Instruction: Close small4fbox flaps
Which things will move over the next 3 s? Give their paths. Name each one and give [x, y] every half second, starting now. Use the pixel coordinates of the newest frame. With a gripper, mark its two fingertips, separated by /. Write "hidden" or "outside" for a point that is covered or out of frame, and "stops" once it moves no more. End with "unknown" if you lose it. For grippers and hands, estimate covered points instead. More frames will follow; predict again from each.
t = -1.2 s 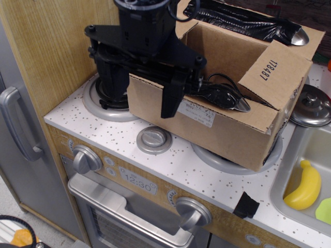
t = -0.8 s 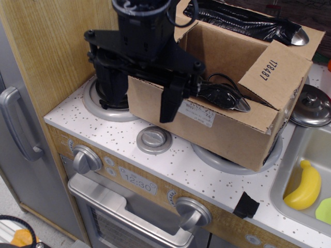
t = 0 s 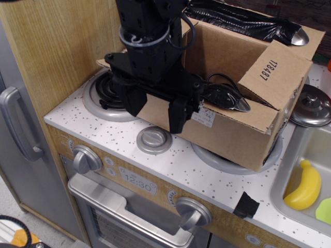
black robot gripper: [134, 116]/[176, 133] [146, 81]/[187, 100] [163, 49]/[202, 68] [174, 40]/[211, 58] [178, 44]/[213, 61] [182, 49]/[215, 64] [184, 52]/[216, 65]

